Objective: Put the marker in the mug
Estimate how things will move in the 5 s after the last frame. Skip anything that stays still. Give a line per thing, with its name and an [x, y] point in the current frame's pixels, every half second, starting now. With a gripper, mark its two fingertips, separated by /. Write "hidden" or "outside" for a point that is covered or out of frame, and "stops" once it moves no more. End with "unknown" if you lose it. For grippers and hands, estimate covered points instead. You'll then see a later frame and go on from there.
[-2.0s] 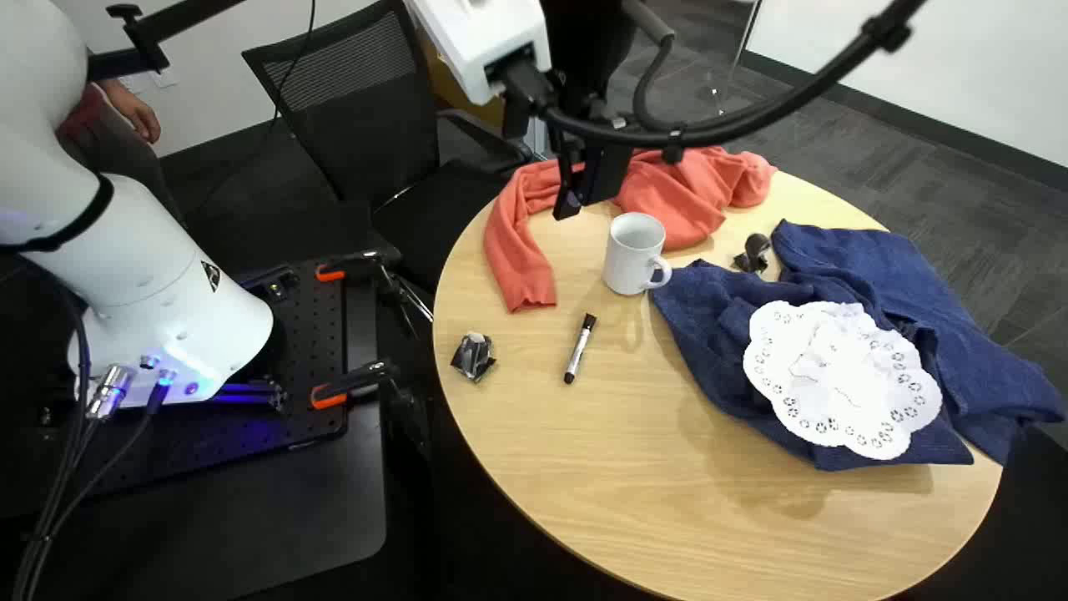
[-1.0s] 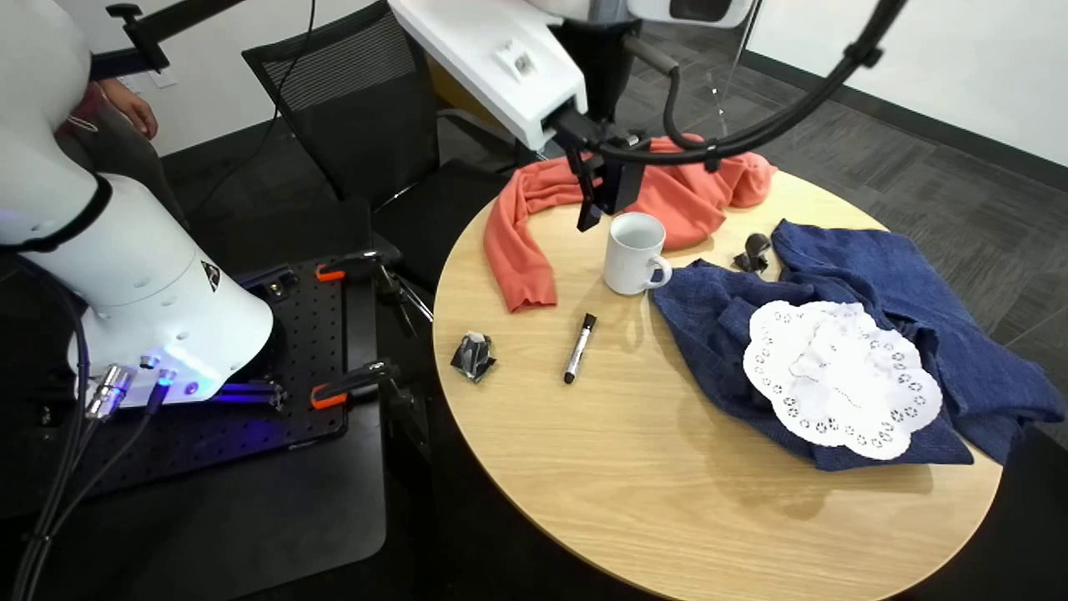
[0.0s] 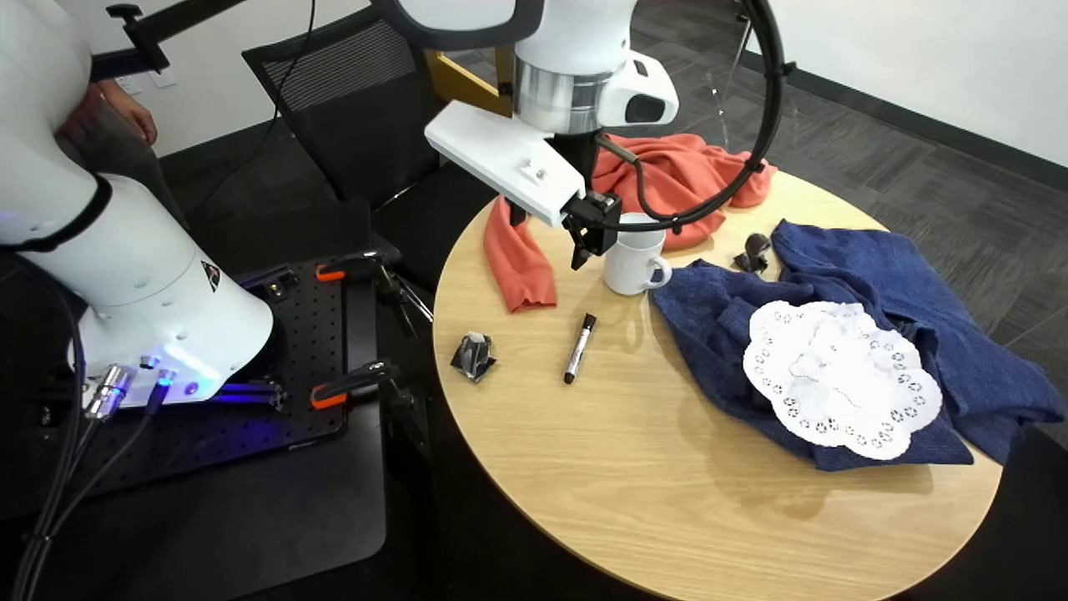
black and white marker: [579, 347] [579, 347] [579, 347] [579, 347] [579, 347] [579, 347] [582, 341] [587, 332] [609, 296] [617, 243] [626, 200]
gripper: [579, 262]/[522, 225] [582, 261]/[522, 230] [605, 277]/[545, 258] [619, 313]/[563, 296] [616, 332]/[563, 316] [611, 338]/[560, 321] [595, 340]/[566, 331] [592, 332]/[582, 329] [620, 287]/[609, 284] [635, 231]/[623, 228] [641, 181]/[629, 179]

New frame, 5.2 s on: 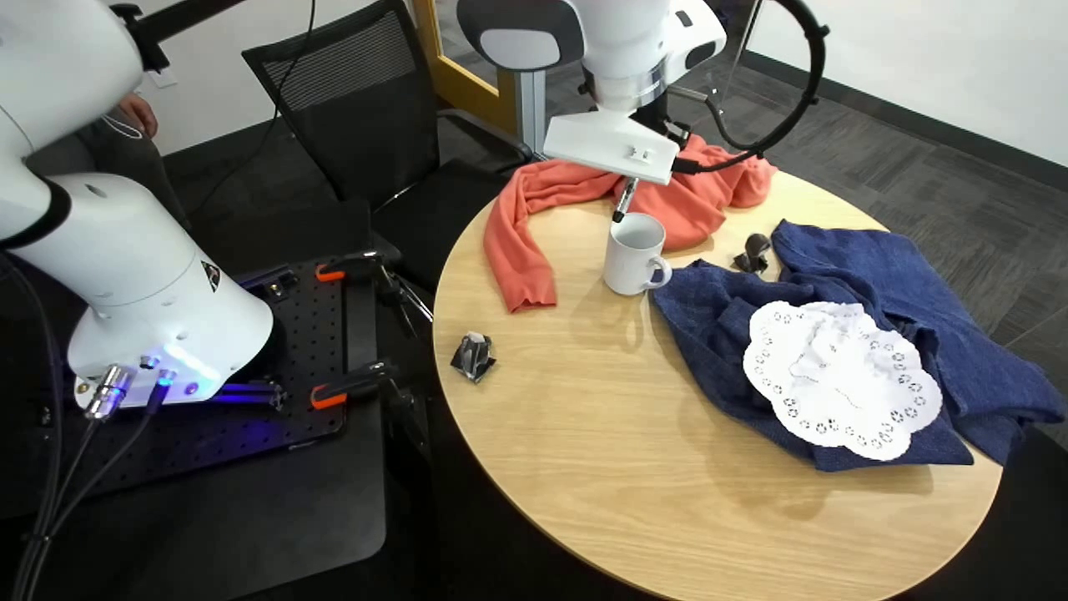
black and white marker: [631, 185] [637, 177] [639, 177] hidden hidden hidden hidden hidden hidden [637, 245] [637, 245]
gripper: [646, 168]/[634, 166] [652, 157]/[640, 155] [656, 154]/[644, 152] [652, 162]/[640, 159] [648, 170]/[637, 167] [648, 173]/[637, 170] [655, 177]/[644, 173] [668, 184]/[647, 179] [686, 190]/[633, 178] [678, 171]/[620, 160] [669, 158]/[611, 151]

